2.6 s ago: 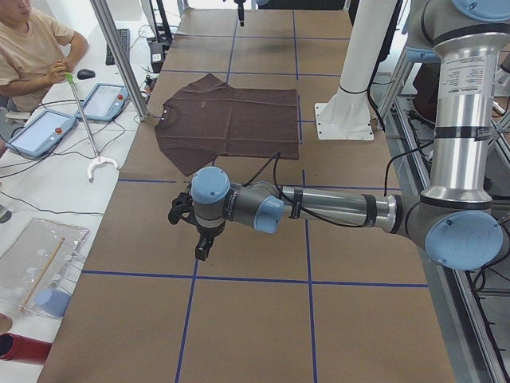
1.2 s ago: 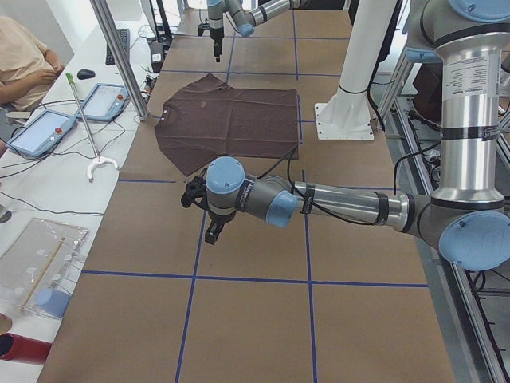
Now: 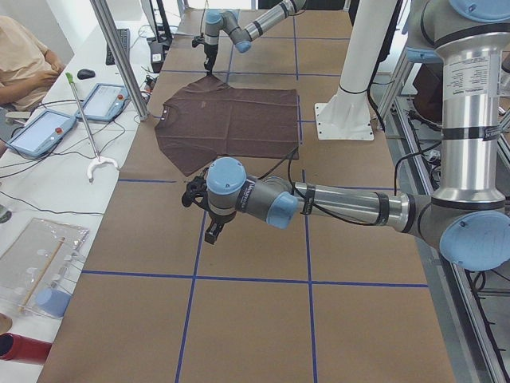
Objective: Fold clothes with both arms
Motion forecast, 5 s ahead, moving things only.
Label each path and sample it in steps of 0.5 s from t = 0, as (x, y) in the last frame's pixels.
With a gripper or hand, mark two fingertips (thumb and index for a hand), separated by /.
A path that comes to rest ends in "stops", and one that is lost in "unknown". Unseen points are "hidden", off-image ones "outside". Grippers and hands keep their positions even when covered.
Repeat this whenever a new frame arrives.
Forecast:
robot's left gripper: (214, 237)/(227, 213) (214, 237)/(227, 213) (213, 235)/(226, 212) (214, 232)/(228, 208) (213, 204)/(224, 182) (195, 184)/(201, 165) (184, 183)/(188, 168) (187, 178)/(190, 167) (190, 177)/(192, 168) (190, 170)/(190, 169) (187, 154)/(187, 154)
robot's right gripper: (209, 76)/(211, 74) (208, 79)/(208, 79) (201, 91)/(201, 91) (198, 96)/(200, 94) (211, 89)/(215, 84) (229, 72)/(232, 69) (236, 65)/(239, 63) (236, 68)/(239, 65) stops

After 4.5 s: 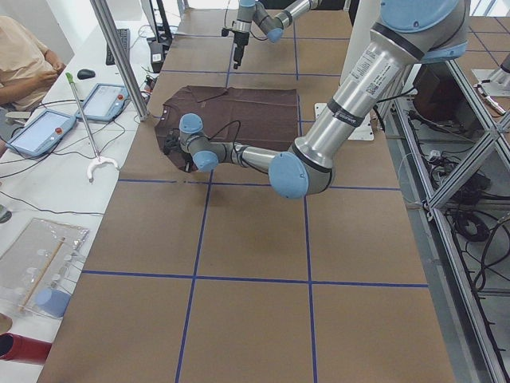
hand on the left: (52, 71)/(58, 74) (52, 69)/(58, 73) (52, 68)/(59, 72) (53, 68)/(59, 72) (53, 68)/(59, 72) (52, 69)/(58, 73) (51, 71)/(57, 75) (29, 46)/(37, 52) (12, 26)/(17, 25) (13, 17)/(18, 15) (33, 26)/(41, 30)
robot's left gripper: (190, 169)/(190, 169) (187, 153)/(187, 153) (197, 135)/(197, 135) (203, 130)/(204, 126) (216, 123)/(216, 108) (235, 122)/(235, 107) stops
robot's right gripper: (236, 70)/(239, 67) (236, 70)/(239, 67) (236, 70)/(239, 67) (235, 71)/(239, 68) (240, 73)/(246, 70) (268, 82)/(274, 78) (288, 85)/(295, 81) (293, 89)/(300, 85) (295, 91)/(299, 88) stops

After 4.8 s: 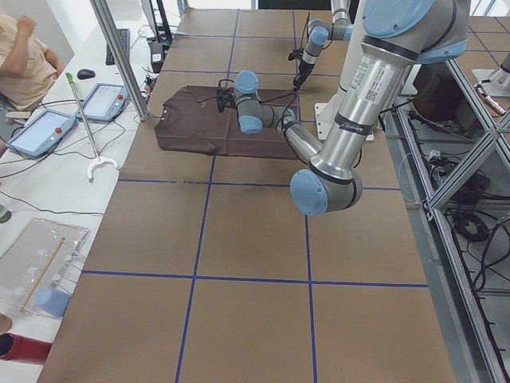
hand on the left: (25, 18)/(33, 21) (47, 41)/(54, 45) (49, 44)/(56, 49) (49, 45)/(56, 49) (49, 45)/(56, 49) (49, 44)/(56, 49) (37, 38)/(42, 40) (21, 29)/(23, 28) (6, 21)/(5, 17) stops
robot's left gripper: (239, 122)/(238, 105) (240, 123)/(239, 106) (267, 136)/(263, 121) (288, 151)/(282, 138) (291, 158)/(285, 146) (295, 160)/(288, 150) (297, 160)/(291, 151) (297, 160)/(292, 152) (297, 160)/(293, 155) (299, 152)/(299, 152) (305, 137)/(305, 136)

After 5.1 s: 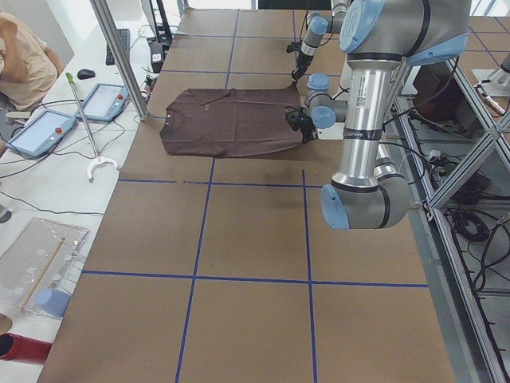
dark brown T-shirt: (233, 123) (224, 123) (215, 124) (209, 123) (205, 123) (204, 123) (204, 123) (204, 123) (204, 123) (204, 123) (212, 120)
hand on the left: (8, 22)/(4, 18) (24, 39)/(25, 38) (40, 56)/(45, 59) (48, 65)/(55, 70) (48, 65)/(56, 70) stops
robot's left gripper: (305, 134)/(305, 133) (277, 128)/(277, 127) (232, 130)/(232, 129) (192, 135)/(192, 135) (177, 142)/(177, 141) (175, 144)/(175, 141) (176, 145)/(175, 140) (185, 141)/(184, 134) (188, 141)/(188, 134) stops
robot's right gripper: (294, 82)/(294, 82) (269, 81)/(269, 81) (238, 80)/(238, 79) (210, 79)/(210, 79) (200, 80)/(201, 80) (198, 81)/(198, 81) (196, 81)/(198, 80) (218, 81)/(223, 78) (238, 86)/(244, 84) (233, 90)/(239, 87) (232, 90)/(234, 89)

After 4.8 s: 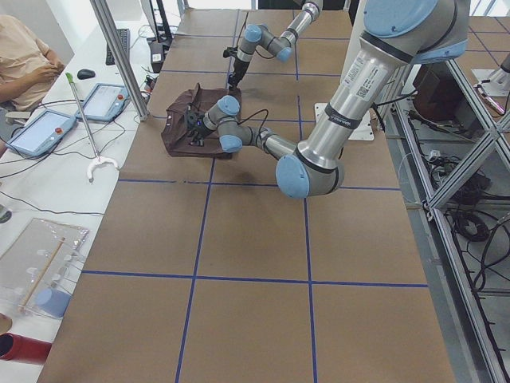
dark brown T-shirt: (204, 123) (225, 116) (247, 110) (263, 105) (263, 105) (263, 105) (263, 105) (262, 106) (262, 106) (250, 112) (235, 120)
robot's left gripper: (189, 144)/(189, 137) (190, 142)/(190, 135) (193, 137)/(193, 129) (205, 123)/(205, 115) (230, 120)/(229, 109) (253, 133)/(250, 123) (262, 139)/(259, 130) (263, 139)/(261, 131) (260, 137)/(259, 134) (238, 136)/(238, 136) (194, 133)/(194, 132)
robot's right gripper: (230, 90)/(235, 87) (237, 89)/(238, 89) (274, 79)/(274, 79) (308, 75)/(309, 75) (295, 71)/(300, 68) (276, 65)/(283, 63) (272, 67)/(280, 65) stops

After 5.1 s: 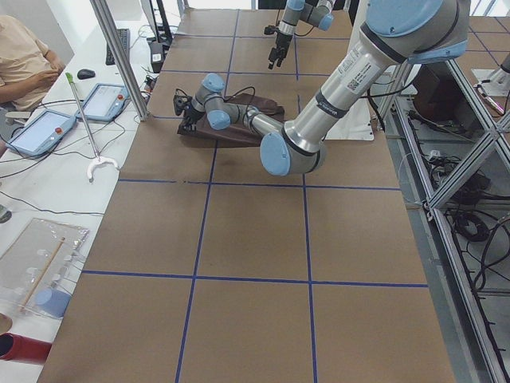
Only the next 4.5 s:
robot's left gripper: (187, 131)/(187, 130) (184, 123)/(183, 115) (206, 128)/(206, 116) (209, 130)/(208, 118) stops
robot's right gripper: (271, 70)/(278, 67) (267, 77)/(274, 75) (266, 94)/(271, 88) (273, 104)/(271, 96) (275, 109)/(271, 104) (276, 116)/(273, 110) (277, 116)/(275, 112) (276, 113)/(276, 113) (275, 101)/(275, 101) (279, 98)/(279, 98)

